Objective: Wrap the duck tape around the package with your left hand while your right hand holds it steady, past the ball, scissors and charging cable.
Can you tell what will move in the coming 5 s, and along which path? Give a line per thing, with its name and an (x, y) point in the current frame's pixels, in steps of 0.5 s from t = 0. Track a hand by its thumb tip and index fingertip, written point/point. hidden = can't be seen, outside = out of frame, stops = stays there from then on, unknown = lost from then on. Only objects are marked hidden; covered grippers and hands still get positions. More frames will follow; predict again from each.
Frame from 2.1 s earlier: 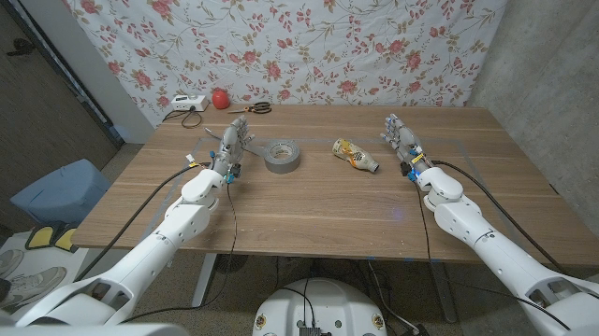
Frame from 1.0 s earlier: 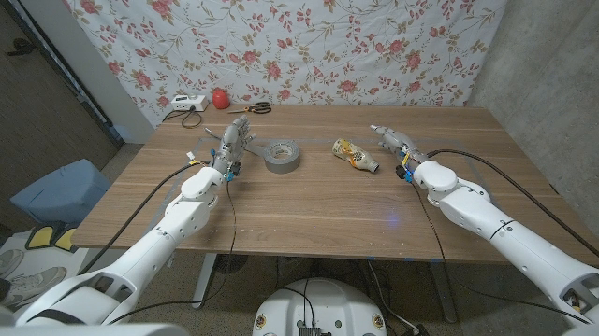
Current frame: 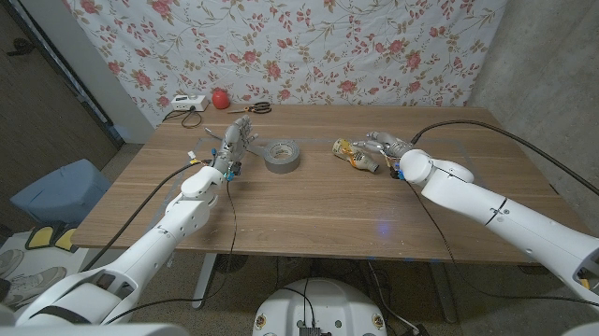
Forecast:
yellow and cream bottle-shaped package: (355, 155) (355, 155) (355, 155) (355, 155) (354, 154) (353, 153) (352, 151) (352, 147) stops
left hand: (257, 135)/(247, 116) (257, 135)/(247, 116) (256, 135)/(246, 116) (256, 135)/(246, 116) (255, 135)/(249, 116) (254, 136)/(260, 120) (270, 134)/(265, 123) (278, 145)/(273, 128) (275, 153)/(276, 136) (279, 158)/(279, 146) (285, 162)/(285, 151)
right hand: (352, 144)/(367, 135) (345, 153)/(363, 140) (349, 159)/(361, 144) (350, 164)/(362, 145) (350, 164)/(361, 143) (346, 164)/(360, 142) (345, 163)/(360, 140) (345, 158)/(360, 138) (343, 156)/(359, 135) stops

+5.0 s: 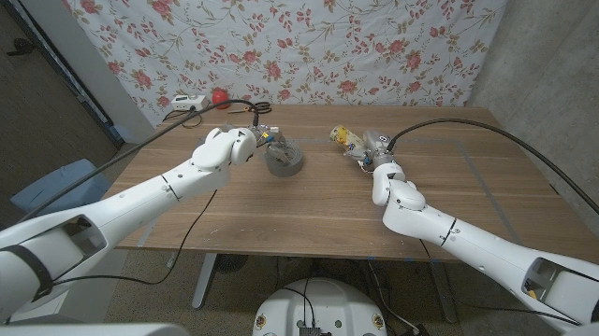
grey duct tape roll: (284, 160) (285, 161) (285, 161) (285, 161) (285, 160) (286, 156) (286, 136) (279, 104) (271, 71) (283, 44) (300, 28)
yellow and cream bottle-shaped package: (351, 143) (351, 141) (351, 140) (351, 139) (351, 139) (350, 138) (349, 137) (347, 137) (343, 135) (330, 131) (317, 126)
left hand: (285, 162)/(285, 151) (289, 166)/(288, 152) (290, 168)/(289, 153) (290, 170)/(289, 153) (290, 174)/(290, 153) (292, 173)/(289, 150) (294, 152)/(286, 133) (293, 120)/(277, 101) (286, 89)/(270, 71) (300, 62)/(280, 46) (317, 48)/(298, 31)
right hand: (343, 154)/(359, 133) (343, 153)/(360, 132) (343, 152)/(360, 131) (343, 151)/(360, 131) (343, 150)/(360, 130) (343, 149)/(360, 129) (341, 149)/(358, 128) (339, 149)/(356, 129) (335, 148)/(353, 129) (324, 144)/(342, 125) (312, 140)/(329, 120)

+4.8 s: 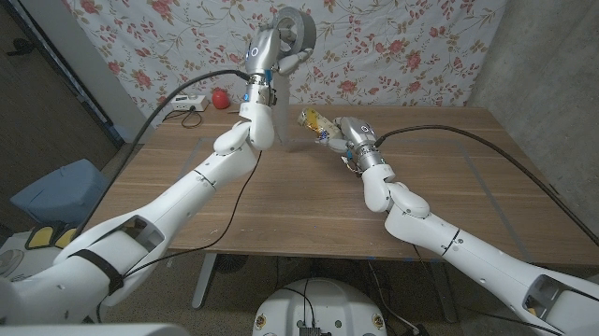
grey duct tape roll: (294, 32) (309, 23) (322, 18) (333, 14) (337, 12) (334, 11) (326, 11) (318, 12) (314, 16) (309, 18) (298, 30)
yellow and cream bottle-shaped package: (321, 127) (310, 125) (303, 126) (298, 130) (299, 131) (301, 130) (300, 126) (300, 119) (302, 111) (307, 105) (314, 97)
left hand: (311, 50)/(292, 35) (326, 43)/(307, 25) (337, 40)/(319, 21) (346, 35)/(329, 17) (350, 35)/(333, 14) (346, 35)/(329, 13) (338, 33)/(323, 11) (329, 35)/(315, 13) (326, 39)/(310, 18) (322, 39)/(304, 18) (312, 54)/(293, 34)
right hand: (315, 141)/(333, 121) (308, 139)/(321, 117) (302, 139)/(312, 116) (297, 141)/(305, 119) (294, 143)/(305, 120) (295, 141)/(307, 120) (295, 139)/(309, 118) (297, 133)/(310, 112) (301, 127)/(312, 105) (305, 119)/(316, 99) (311, 111)/(324, 91)

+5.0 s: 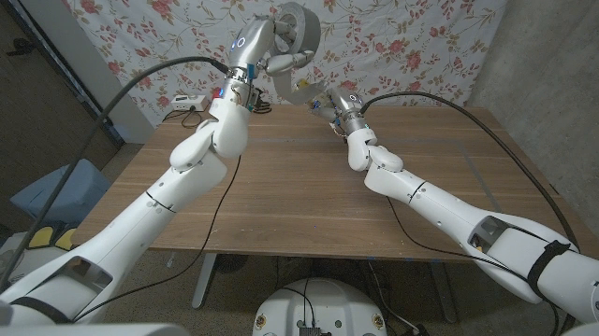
grey duct tape roll: (298, 30) (297, 49) (296, 67) (298, 79) (301, 80) (304, 80) (295, 76) (284, 79) (283, 91) (285, 93) (281, 86)
yellow and cream bottle-shaped package: (314, 97) (320, 92) (326, 88) (331, 88) (333, 99) (335, 101) (340, 95) (345, 88) (351, 82) (354, 77) (344, 83)
left hand: (312, 54)/(293, 34) (309, 69)/(291, 50) (305, 84)/(289, 65) (305, 95)/(292, 76) (307, 96)/(295, 76) (305, 92)/(295, 74) (298, 87)/(288, 71) (287, 92)/(277, 77) (285, 108)/(276, 90) (285, 114)/(277, 94) (277, 107)/(272, 88)
right hand: (311, 111)/(324, 91) (316, 105)/(330, 88) (321, 99)/(336, 85) (324, 96)/(340, 84) (327, 97)/(343, 91) (328, 100)/(344, 94) (335, 94)/(348, 90) (344, 87)/(355, 84) (353, 78)/(360, 75) (357, 75)/(361, 70) (347, 79)/(340, 85)

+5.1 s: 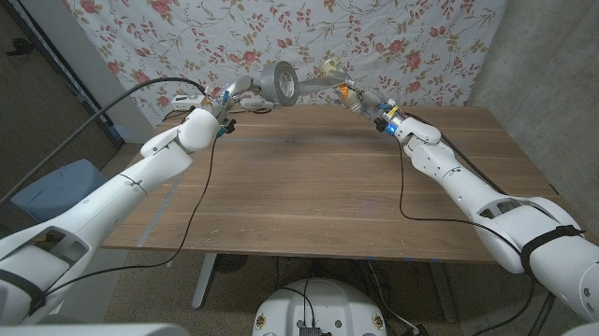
grey duct tape roll: (280, 84) (285, 85) (288, 82) (289, 80) (284, 83) (284, 84) (284, 85) (284, 88) (283, 95) (283, 100) (282, 107)
yellow and cream bottle-shaped package: (342, 84) (341, 72) (319, 86) (315, 98) (314, 103) (327, 114) (339, 125) (345, 129) (328, 113) (320, 108) (319, 110)
left hand: (276, 105)/(271, 87) (282, 108)/(275, 89) (285, 105)/(278, 85) (284, 99)/(281, 80) (287, 95)/(279, 81) (285, 97)/(279, 83) (283, 98)/(278, 84) (283, 99)/(278, 85) (285, 102)/(277, 88) (284, 107)/(278, 93) (281, 114)/(278, 101)
right hand: (345, 80)/(336, 88) (348, 68)/(330, 83) (327, 83)/(314, 99) (317, 96)/(315, 111) (314, 100)/(316, 114) (325, 111)/(330, 119) (336, 123)/(344, 124) (341, 128)/(350, 122) (321, 115)/(332, 101) (312, 113)/(325, 94) (310, 114)/(321, 95)

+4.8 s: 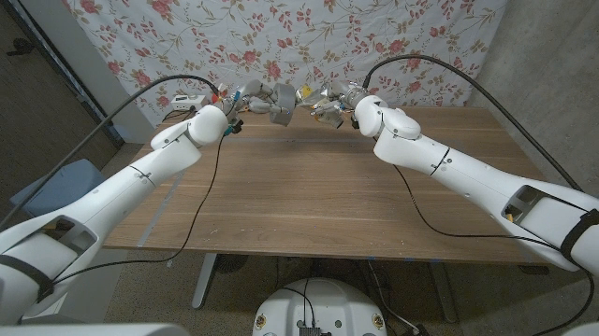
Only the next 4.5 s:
grey duct tape roll: (283, 104) (280, 112) (278, 121) (278, 128) (279, 134) (281, 136) (285, 137) stops
yellow and cream bottle-shaped package: (320, 106) (316, 114) (314, 121) (316, 127) (317, 132) (320, 137) (323, 139) stops
left hand: (282, 110)/(279, 97) (280, 119)/(277, 106) (278, 128)/(275, 114) (277, 133)/(277, 119) (276, 137)/(278, 125) (273, 138)/(279, 126) (271, 136)/(280, 123) (275, 134)/(280, 113) (285, 124)/(280, 99) (283, 111)/(271, 85)
right hand: (312, 112)/(323, 91) (309, 118)/(318, 100) (306, 124)/(314, 108) (305, 129)/(315, 113) (304, 133)/(317, 119) (302, 139)/(318, 125) (302, 144)/(319, 128) (307, 145)/(321, 128) (309, 134)/(323, 122) (308, 118)/(320, 111)

